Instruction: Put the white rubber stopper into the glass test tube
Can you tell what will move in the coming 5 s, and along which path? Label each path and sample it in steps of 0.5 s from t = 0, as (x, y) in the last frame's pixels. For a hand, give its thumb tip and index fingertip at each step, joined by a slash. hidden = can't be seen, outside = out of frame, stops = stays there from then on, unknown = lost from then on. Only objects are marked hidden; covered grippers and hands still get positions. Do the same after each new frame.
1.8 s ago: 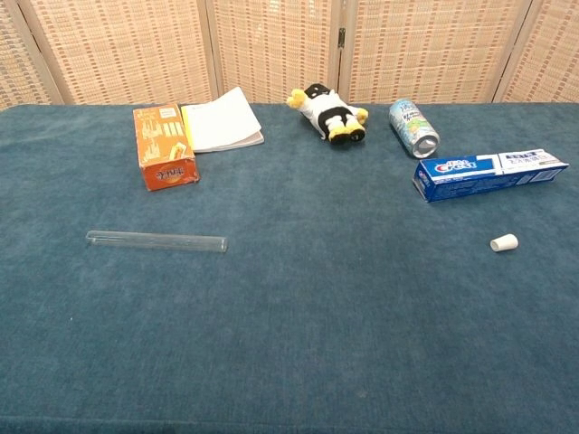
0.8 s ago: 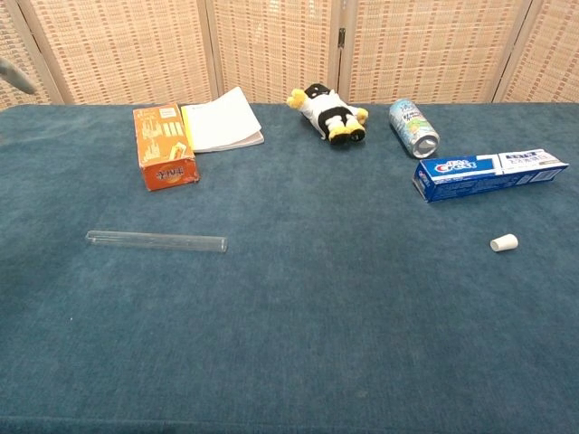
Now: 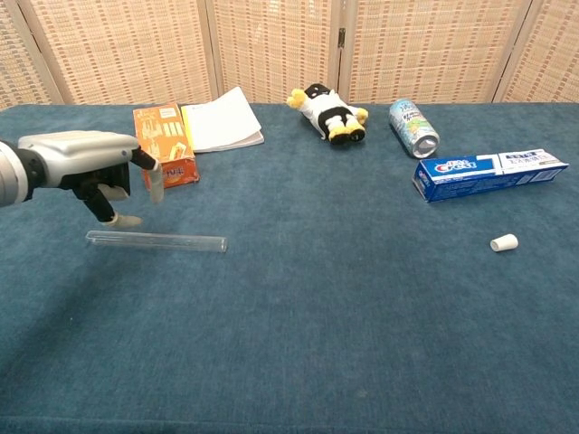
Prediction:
glass test tube: (157, 241) (157, 241) (156, 241) (155, 241) (154, 241) (150, 241) (141, 222) (115, 205) (89, 201) (81, 210) (79, 216)
left robot hand: (140, 222)/(157, 200) (160, 236)/(174, 218) (164, 245)/(175, 229) (166, 249)/(174, 234) (164, 247)/(171, 235) (161, 248)/(167, 237) (147, 229)/(155, 217) (119, 213)/(129, 198) (94, 210)/(103, 195) (87, 220)/(96, 204) (85, 225)/(95, 209)
right robot hand: outside outside outside outside outside outside outside outside outside (573, 218)/(542, 224) (556, 232)/(519, 241)

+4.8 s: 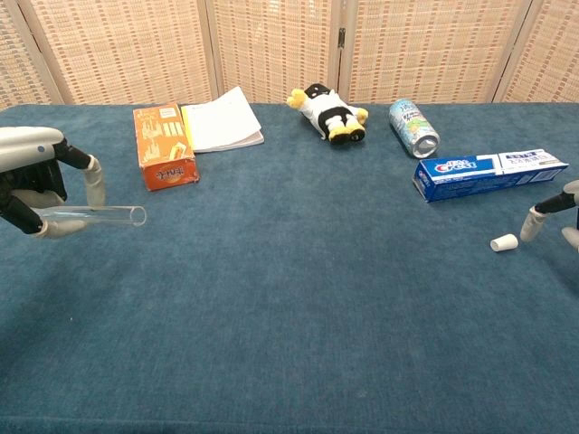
glass test tube: (80, 215) (78, 217) (76, 219) (77, 220) (78, 222) (74, 229) (73, 231) (72, 233) (71, 234) (71, 236) (75, 224)
white rubber stopper: (504, 242) (500, 243) (490, 244) (486, 245) (486, 245) (486, 245) (486, 245) (486, 245) (486, 245) (486, 245) (483, 227)
left robot hand: (86, 224)/(96, 208) (84, 226)/(94, 211) (82, 229)/(93, 213) (84, 230)/(95, 214) (85, 232)/(96, 216) (81, 237)/(92, 222) (80, 240)/(92, 225) (79, 243)/(91, 227) (78, 243)/(90, 228) (78, 244)/(90, 229) (81, 233)/(92, 217)
right robot hand: (564, 231)/(526, 239) (550, 230)/(511, 238) (542, 221)/(501, 228) (545, 193)/(503, 176) (536, 196)/(503, 168) (518, 232)/(492, 210) (507, 246)/(485, 225) (499, 251)/(481, 231) (494, 252)/(480, 234) (492, 250)/(480, 236) (488, 231)/(478, 218)

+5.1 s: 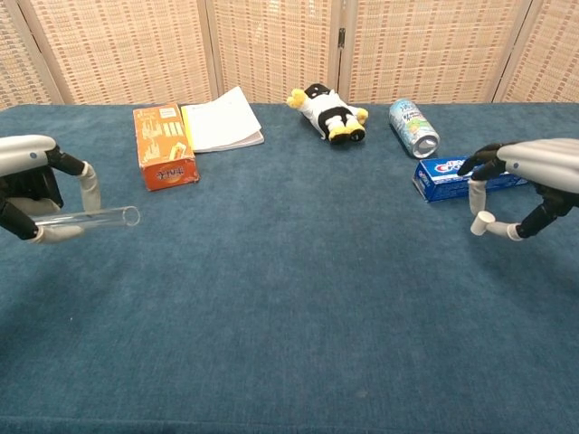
glass test tube: (76, 221) (121, 175) (171, 155) (205, 152) (227, 155) (235, 155) (236, 160) (238, 165) (236, 167) (238, 169) (237, 174)
white rubber stopper: (482, 222) (438, 103) (370, 48) (324, 52) (296, 61) (295, 70) (297, 79) (295, 89) (296, 95) (295, 98) (287, 105)
left robot hand: (82, 230)/(93, 214) (122, 183)/(133, 168) (169, 163)/(178, 150) (204, 160)/(211, 148) (227, 163)/(233, 150) (236, 165)/(241, 153) (238, 168)/(243, 157) (239, 173)/(245, 161) (238, 175)/(243, 163) (240, 176)/(244, 165) (242, 180)/(246, 167)
right robot hand: (488, 227)/(478, 213) (450, 105)/(440, 89) (382, 51)/(369, 32) (336, 56)/(324, 37) (307, 63)/(296, 45) (305, 72)/(294, 55) (307, 82)/(295, 65) (304, 92)/(293, 75) (304, 97)/(294, 81) (303, 101)/(293, 84) (295, 109)/(285, 92)

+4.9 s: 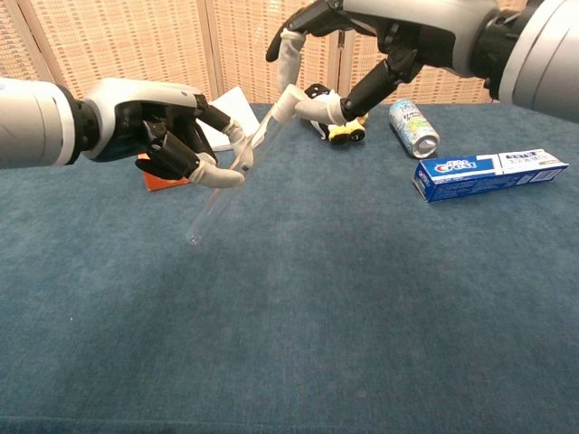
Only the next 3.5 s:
glass test tube: (238, 174) (233, 176) (223, 181) (202, 184) (185, 197) (205, 217) (209, 229) (209, 228)
white rubber stopper: (288, 104) (286, 112) (285, 127) (276, 160) (256, 195) (272, 228) (272, 241) (272, 241)
left robot hand: (242, 180)/(247, 167) (238, 180)/(244, 167) (232, 183)/(239, 170) (214, 189)/(221, 176) (197, 205)/(204, 192) (216, 226)/(223, 212) (196, 226)/(210, 206) (90, 187)/(112, 153)
right robot hand: (296, 108)/(286, 90) (291, 117)/(282, 100) (291, 138)/(275, 111) (329, 153)/(296, 89) (408, 117)/(373, 45) (474, 115)/(441, 47) (488, 120)/(455, 52) outside

